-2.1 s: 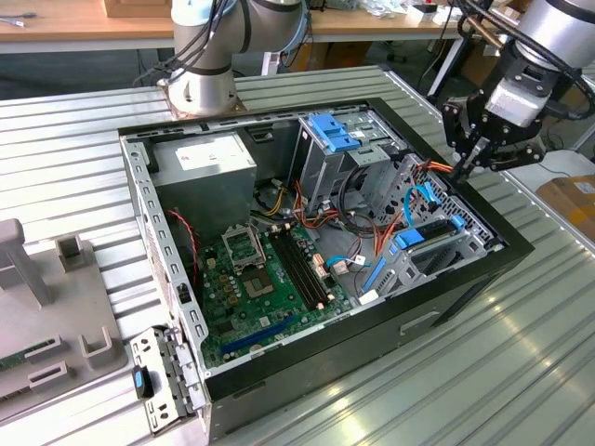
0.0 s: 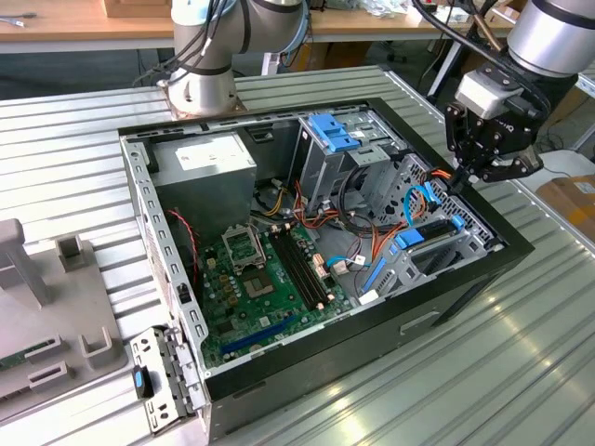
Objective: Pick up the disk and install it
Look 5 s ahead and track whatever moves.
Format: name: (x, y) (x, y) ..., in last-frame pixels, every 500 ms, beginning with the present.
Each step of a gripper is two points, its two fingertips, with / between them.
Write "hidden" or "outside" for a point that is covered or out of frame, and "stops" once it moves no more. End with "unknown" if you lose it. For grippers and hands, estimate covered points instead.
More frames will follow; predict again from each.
black power connector with orange wires: (451, 184) (449, 183) (450, 184) (450, 186) (450, 188) (448, 191) (446, 193) (444, 196) (443, 198) (441, 201) (439, 204)
gripper: (459, 182)/(462, 185) (456, 179)/(459, 182) (458, 181)/(461, 185) (460, 186)/(463, 189) (458, 187)/(461, 191) (456, 188)/(460, 191) (449, 191)/(453, 194) (451, 195)/(454, 198) (450, 199)/(453, 203) (447, 202)/(450, 206) (444, 206)/(448, 210)

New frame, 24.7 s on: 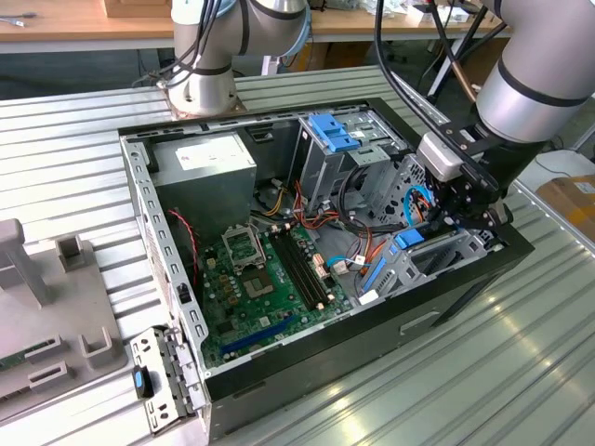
black power connector with orange wires: (430, 223) (430, 223) (430, 221) (430, 216) (430, 212) (430, 207) (430, 204) (429, 204) stops
gripper: (437, 219)/(440, 222) (436, 220)/(439, 224) (436, 220)/(439, 224) (434, 218)/(440, 226) (434, 215)/(443, 227) (440, 205)/(450, 217) (442, 203)/(452, 215) (442, 203)/(451, 215) (439, 204)/(448, 216) stops

